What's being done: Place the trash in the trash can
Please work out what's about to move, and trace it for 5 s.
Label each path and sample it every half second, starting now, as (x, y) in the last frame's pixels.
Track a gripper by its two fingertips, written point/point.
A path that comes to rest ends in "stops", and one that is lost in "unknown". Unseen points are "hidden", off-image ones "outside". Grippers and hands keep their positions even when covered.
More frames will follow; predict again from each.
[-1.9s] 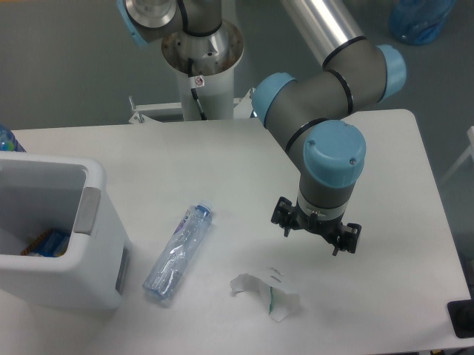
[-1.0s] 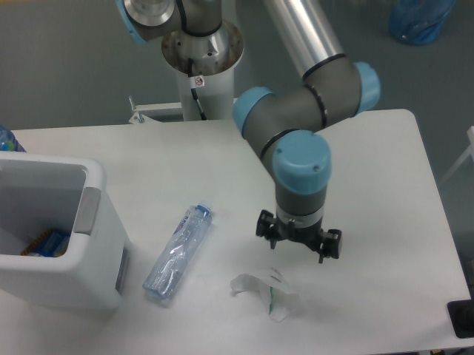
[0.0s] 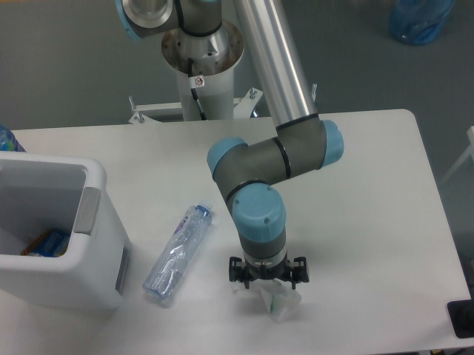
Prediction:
crumpled white plastic wrapper: (271, 296) (280, 301) (270, 300) (260, 299) (230, 293) (145, 276) (52, 241) (52, 247) (49, 241) (47, 237) (47, 237)
gripper: (293, 286)/(250, 285) (285, 289)/(264, 290) (290, 289)/(260, 290) (275, 290)/(275, 290) (261, 286)/(261, 286) (183, 267)/(183, 267) (54, 216)/(54, 216) (57, 217)/outside (188, 278)/(128, 272) (213, 291)/(162, 282) (192, 280)/(151, 265)

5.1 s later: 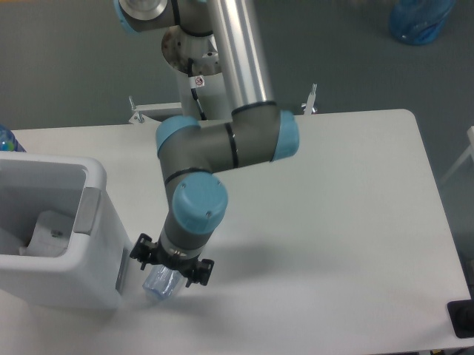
clear plastic bottle: (178, 253) (178, 253) (179, 254) (184, 259) (190, 270) (181, 276) (126, 258) (47, 228) (18, 219) hidden hidden
gripper: (188, 283)/(147, 267) (188, 291)/(148, 275) (185, 290)/(148, 275) (168, 287)/(163, 285) (192, 304)/(186, 302) (188, 307)/(180, 303) (129, 275)/(119, 268) outside outside (22, 256)/outside (181, 263)/(126, 221)

